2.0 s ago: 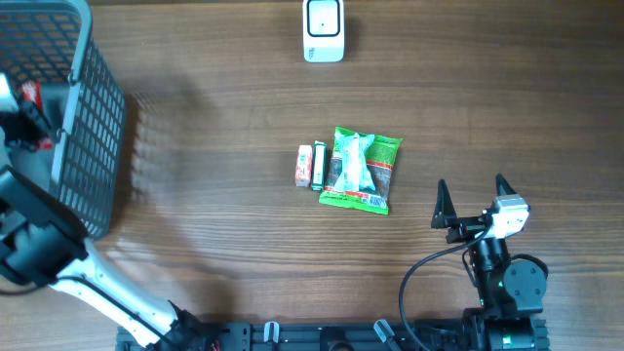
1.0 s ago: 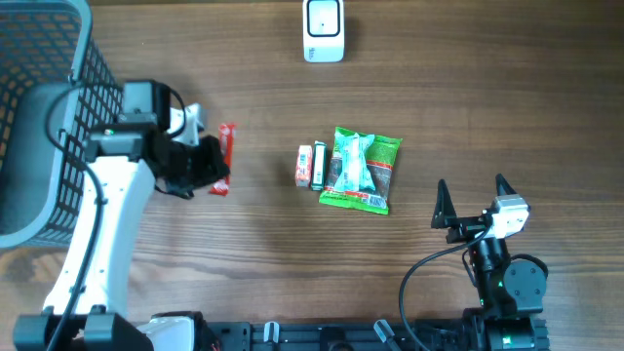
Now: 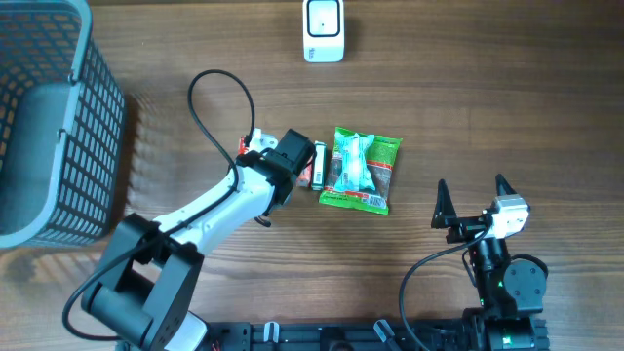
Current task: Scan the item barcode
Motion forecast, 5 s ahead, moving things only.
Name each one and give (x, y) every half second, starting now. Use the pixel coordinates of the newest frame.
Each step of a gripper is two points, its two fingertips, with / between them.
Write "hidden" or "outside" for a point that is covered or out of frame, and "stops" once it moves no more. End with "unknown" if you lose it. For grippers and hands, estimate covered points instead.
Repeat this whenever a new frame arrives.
red stick sachet: (245, 172) (240, 178) (240, 178) (240, 178) (242, 178) (235, 183) (235, 183) (235, 183) (234, 184) (230, 188) (224, 191)
robot's left gripper: (241, 182)/(241, 182) (228, 179)/(255, 186) (219, 179)/(235, 174) (232, 194)/(242, 190) (238, 190)/(238, 190) (239, 162)/(239, 162) (231, 170)/(247, 169) (215, 192)/(247, 176) (229, 187)/(236, 183) (231, 186)/(234, 185) (214, 181)/(214, 181)

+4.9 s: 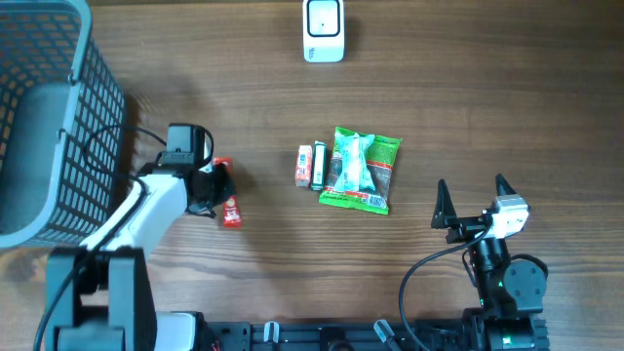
red stick sachet: (227, 191) (213, 192) (210, 190) (210, 188) (204, 173) (204, 173) (203, 174) (222, 159) (281, 138) (324, 146) (331, 149)
robot's left gripper: (223, 192)/(223, 192) (199, 171)/(211, 168) (209, 204)/(217, 199) (212, 207)/(219, 203) (198, 192)/(198, 192) (201, 183)/(203, 183) (189, 176)/(212, 162) (211, 176)/(211, 176) (286, 133)/(286, 133) (282, 128)/(310, 113) (192, 138)/(237, 117)

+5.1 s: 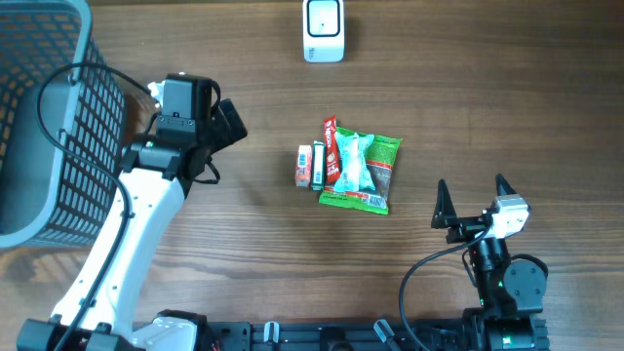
light teal packet: (354, 163) (354, 163) (354, 163) (354, 163) (354, 163) (354, 163) (354, 163) (354, 163) (357, 159) (375, 148) (392, 137)
robot's left gripper: (184, 139)/(230, 117) (148, 153)/(190, 127) stops
robot's right gripper: (441, 182)/(494, 176) (441, 182)/(494, 176) (441, 182)/(494, 176) (438, 183)/(489, 175) (443, 177)/(495, 164) (431, 122)/(483, 115) (382, 139)/(401, 136) (360, 156)/(374, 155) (363, 156)/(373, 155) (363, 157)/(364, 157) (411, 126)/(412, 126)

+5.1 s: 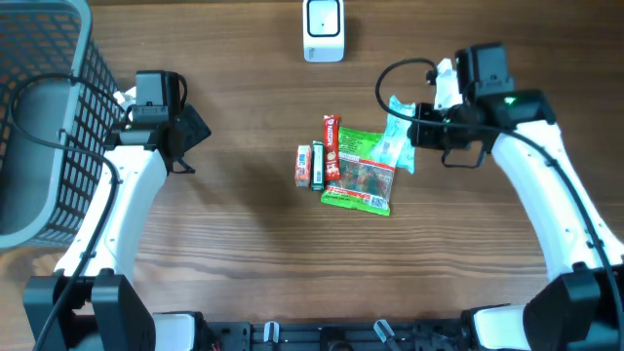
light teal packet: (396, 135) (380, 173) (378, 174) (390, 178) (399, 178) (400, 179) (404, 179) (406, 180) stops
robot's right gripper: (409, 133)/(410, 133) (392, 176)/(393, 177) (390, 168)/(397, 172) (425, 163)/(425, 163) (448, 168)/(450, 169) (429, 159)/(447, 167) (391, 183)/(392, 183) (409, 168)/(410, 169) (413, 192)/(414, 192) (406, 196)/(407, 196) (406, 185)/(407, 185)

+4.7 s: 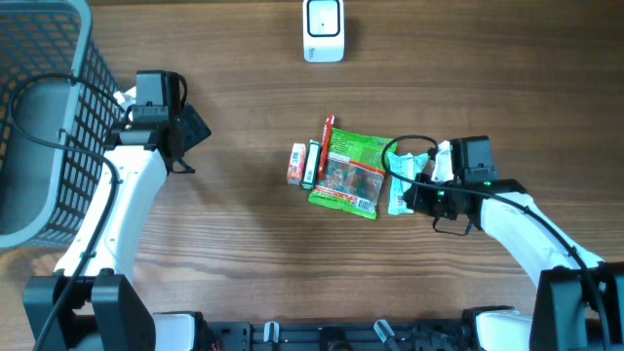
light teal packet: (408, 183) (409, 183) (410, 183) (412, 183) (412, 184) (411, 185) (410, 184) (416, 186) (424, 188) stops
robot's right gripper: (405, 198)/(406, 198) (404, 191)/(404, 191) (401, 191)/(403, 192) (415, 166)/(417, 167) (415, 164)/(419, 166) (415, 198)/(418, 200) (410, 151)/(420, 154) (406, 161)/(417, 163) (445, 168)/(465, 175) (439, 160)/(475, 171) (439, 176)/(462, 195)

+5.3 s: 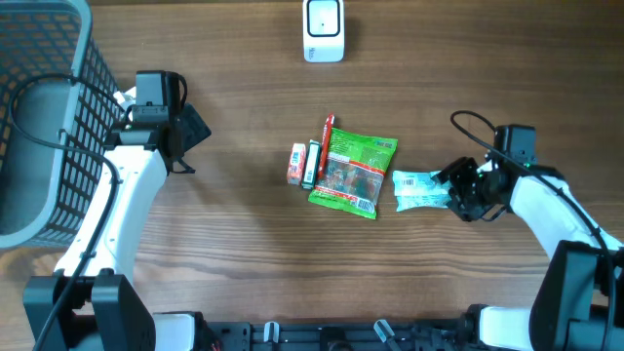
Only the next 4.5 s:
light teal packet: (425, 190) (422, 187) (419, 184) (416, 180) (406, 179) (406, 178) (407, 179) stops
robot's right gripper: (433, 179)/(446, 201) (432, 159)/(453, 177) (431, 174)/(443, 198) (430, 173)/(436, 191) (415, 170)/(425, 192) (408, 171)/(420, 187) (410, 168)/(425, 183) (404, 175)/(428, 183) (405, 160)/(429, 164) (436, 164)/(456, 170)

